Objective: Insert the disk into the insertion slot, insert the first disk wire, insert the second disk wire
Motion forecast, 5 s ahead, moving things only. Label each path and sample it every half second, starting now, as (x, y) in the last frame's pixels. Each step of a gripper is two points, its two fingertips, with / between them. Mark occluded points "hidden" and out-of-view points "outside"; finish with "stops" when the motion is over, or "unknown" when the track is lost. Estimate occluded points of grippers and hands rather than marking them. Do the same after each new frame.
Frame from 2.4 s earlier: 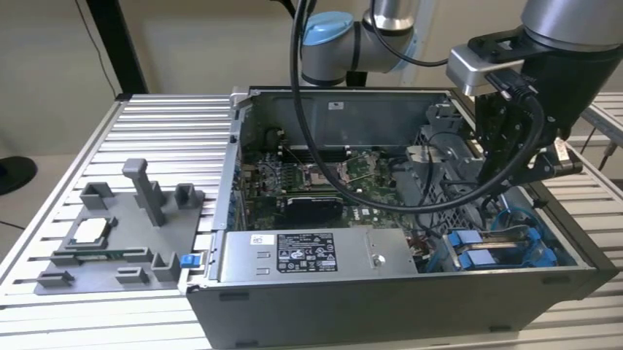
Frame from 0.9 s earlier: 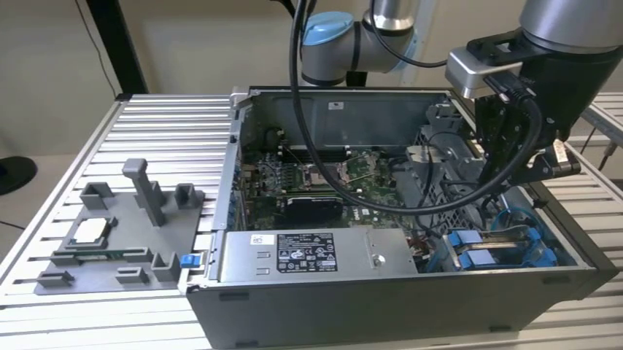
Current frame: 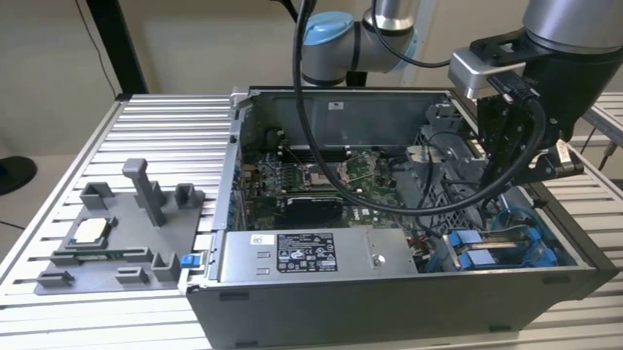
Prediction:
black disk wire: (472, 190) (474, 189) (476, 188) (478, 188) (478, 188) (479, 188) (479, 188) (480, 190) (481, 192) (482, 194) (483, 196)
gripper: (491, 185)/(491, 185) (494, 185)/(494, 185) (498, 186)/(498, 186) (502, 186)/(502, 186) (504, 186)/(504, 186) (504, 186)/(504, 186) (504, 186)/(504, 186) (505, 188)/(505, 188) (507, 193)/(507, 193) (508, 199)/(508, 199) (510, 204)/(510, 204)

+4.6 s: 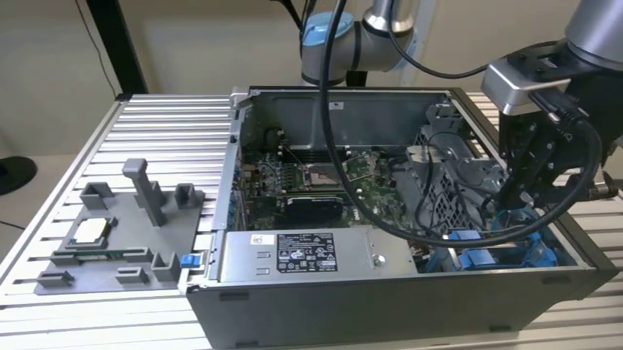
gripper: (508, 200)/(508, 200) (510, 205)/(510, 205) (509, 207)/(509, 207) (509, 209)/(509, 209) (509, 211)/(509, 211) (510, 214)/(510, 214) stops

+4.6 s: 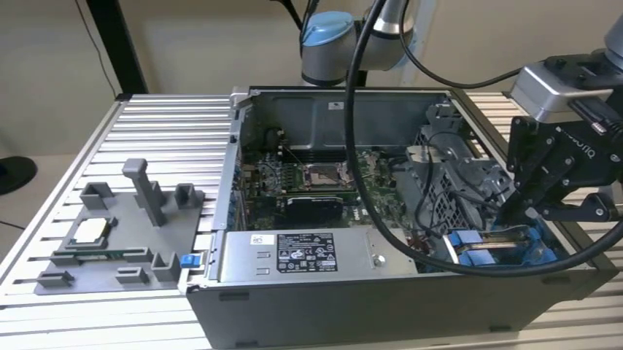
gripper: (510, 215)/(510, 215) (516, 215)/(516, 215) (526, 214)/(526, 214) (532, 213)/(532, 213) (529, 213)/(529, 213) (529, 214)/(529, 214) (527, 216)/(527, 216) (525, 219)/(525, 219) (521, 221)/(521, 221) stops

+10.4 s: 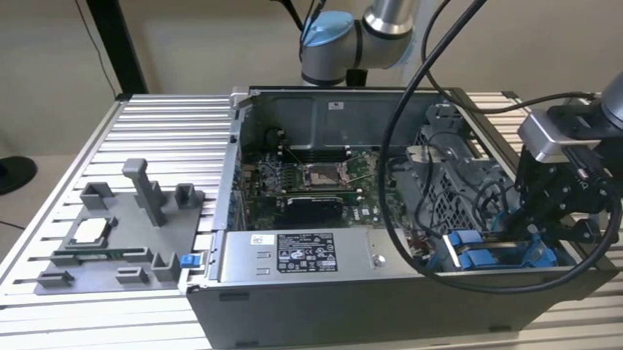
gripper: (514, 230)/(514, 230) (504, 197)/(537, 257) (506, 194)/(540, 254) (511, 188)/(546, 249) (517, 179)/(554, 241) (521, 173)/(560, 235) (524, 169)/(563, 231) (524, 168)/(564, 231) (525, 166)/(565, 229) stops

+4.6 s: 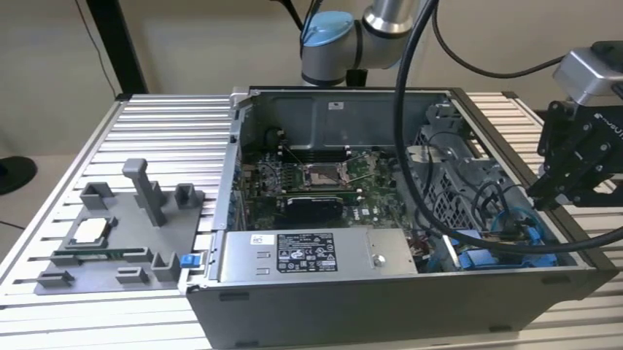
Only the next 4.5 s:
gripper: (527, 164)/(568, 227) (527, 164)/(568, 226) (531, 164)/(572, 226) (536, 164)/(578, 226) (539, 164)/(582, 226) stops

